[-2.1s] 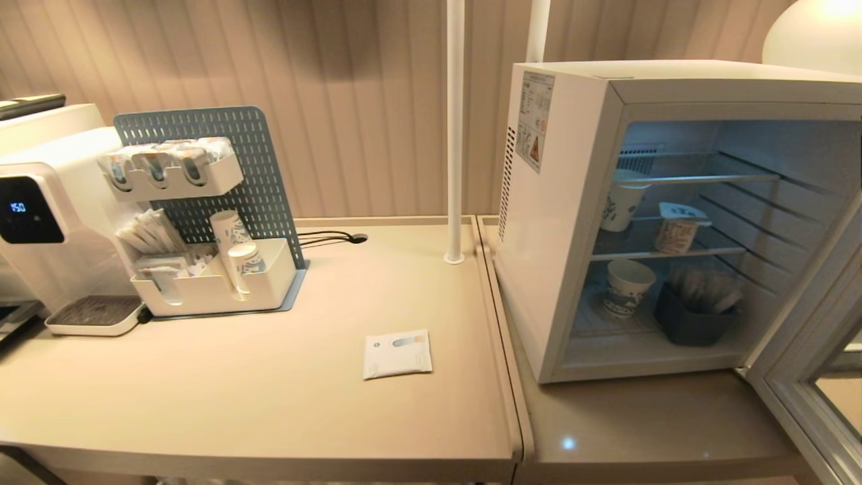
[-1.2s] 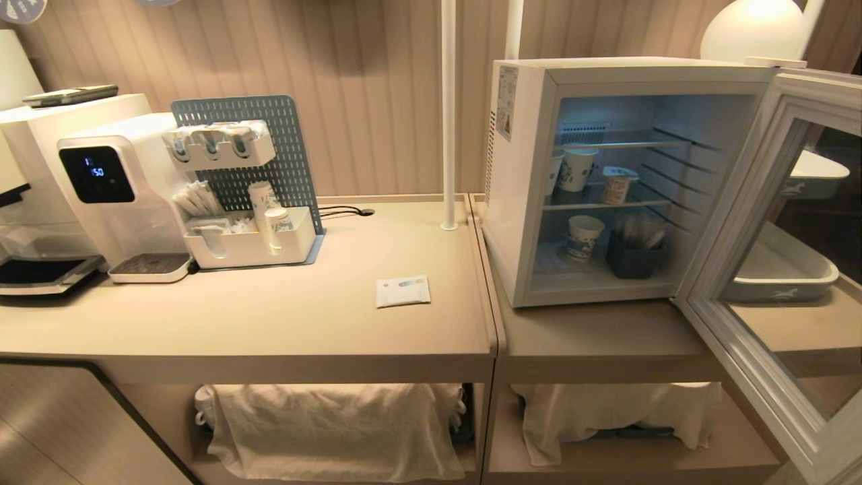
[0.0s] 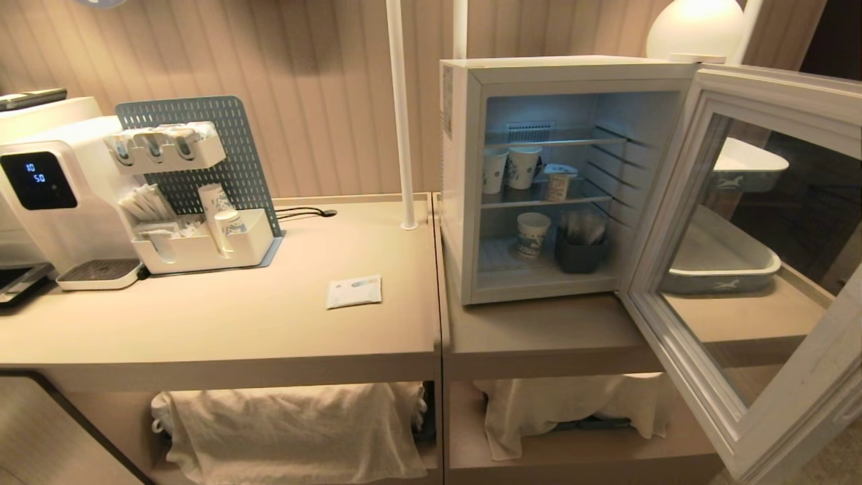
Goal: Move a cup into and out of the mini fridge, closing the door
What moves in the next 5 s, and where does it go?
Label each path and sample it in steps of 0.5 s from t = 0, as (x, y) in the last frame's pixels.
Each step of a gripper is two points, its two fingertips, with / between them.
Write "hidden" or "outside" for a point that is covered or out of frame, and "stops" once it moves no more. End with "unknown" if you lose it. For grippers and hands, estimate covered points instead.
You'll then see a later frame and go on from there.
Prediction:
mini fridge door with glass window: (753, 252) (736, 256) (721, 260) (710, 264) (699, 269) (688, 273) (676, 276) (675, 276) (666, 275) (656, 274) (613, 273)
robot's right gripper: outside outside outside outside outside outside outside outside outside (674, 311)/(674, 311) (550, 260)/(551, 260)

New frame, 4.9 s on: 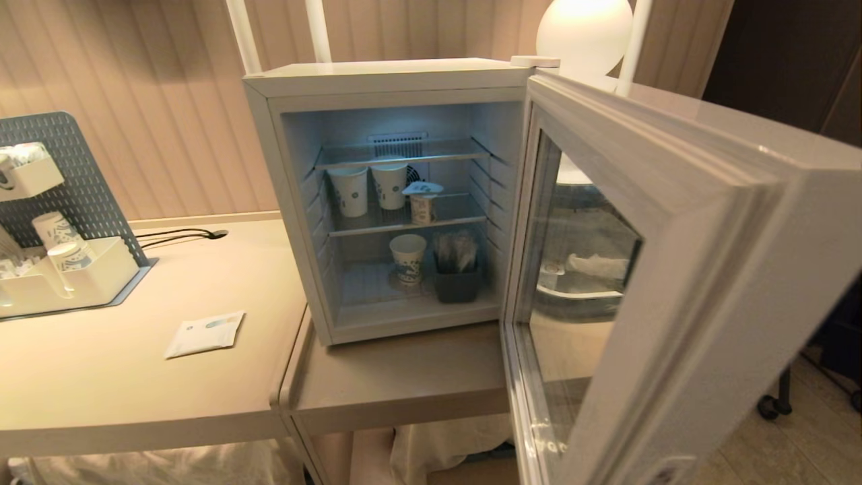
mini fridge door with glass window: (646, 273) (403, 232) (406, 220) (407, 216) (407, 216) (407, 216) (407, 216) (407, 216) (407, 216) (407, 216) (432, 216)
robot's right gripper: (561, 264)/(562, 265) (493, 234)/(494, 235) (480, 222)/(482, 222) (632, 197)/(634, 198) outside outside outside outside outside outside outside

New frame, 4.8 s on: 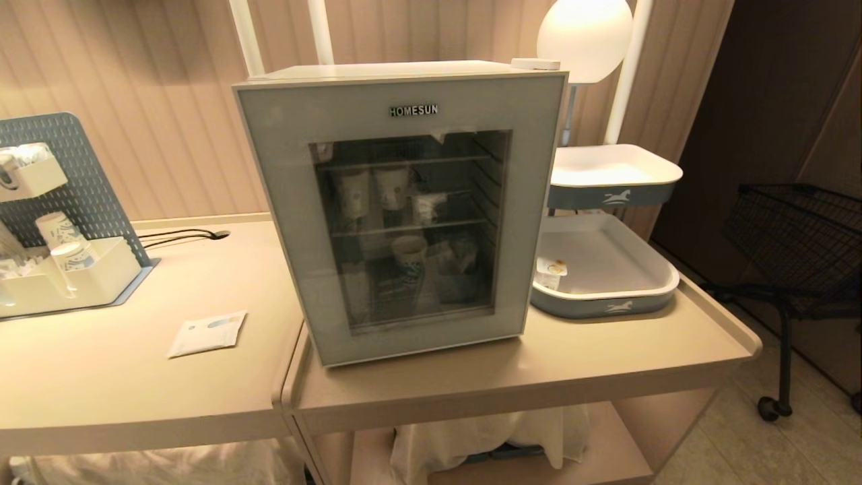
mini fridge door with glass window: (407, 216) (469, 216) (531, 217) (573, 216) (538, 214) (502, 212) (507, 221) stops
robot's left gripper: outside outside outside outside outside outside outside outside outside (179, 250)/(214, 231) (292, 242)/(302, 248)

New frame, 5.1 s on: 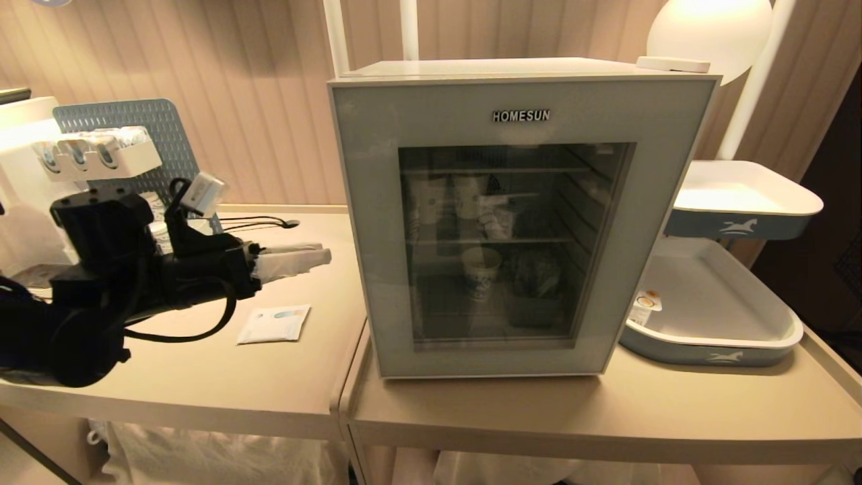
robot's left gripper: (316, 243)/(325, 251) (361, 250)/(370, 261) (363, 255)/(372, 267) (363, 263)/(365, 283) (323, 268)/(323, 292) (303, 278)/(312, 285) (313, 280)/(332, 278) (336, 289)/(356, 291) (329, 285)/(357, 284) (325, 295)/(344, 296) (322, 293)/(327, 294)

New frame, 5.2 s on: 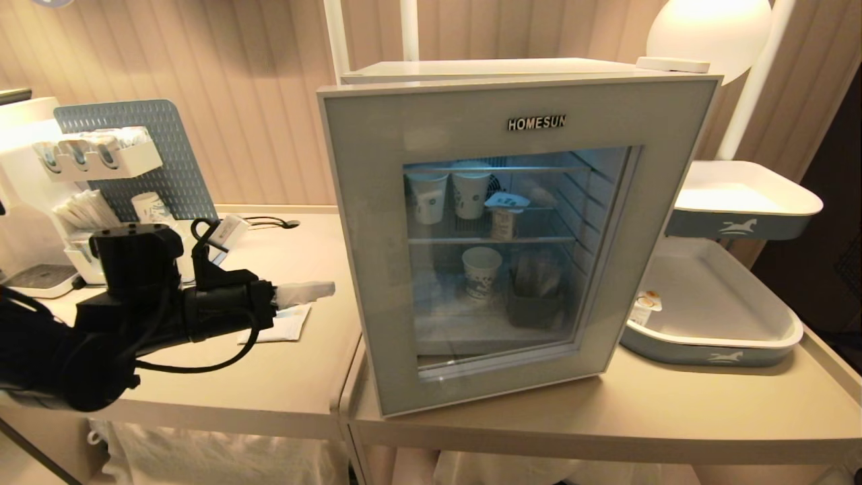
mini fridge door with glass window: (505, 237) (505, 237) (515, 256) (561, 276) (684, 289) (735, 294) stops
robot's left gripper: (331, 284)/(331, 284) (365, 282)/(366, 282) (384, 299)/(384, 299) (434, 354)/(434, 357) (498, 417)/(499, 421) outside (332, 301)/(334, 302) outside outside outside outside

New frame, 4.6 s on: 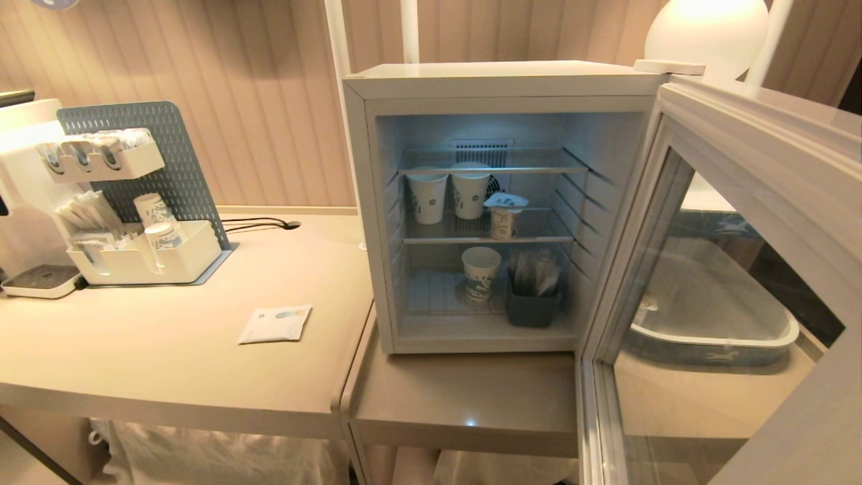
mini fridge door with glass window: (737, 294) (737, 294) (728, 290) (717, 286) (656, 268) (646, 256) (707, 255) (749, 250) (778, 249) (798, 259) (814, 311)

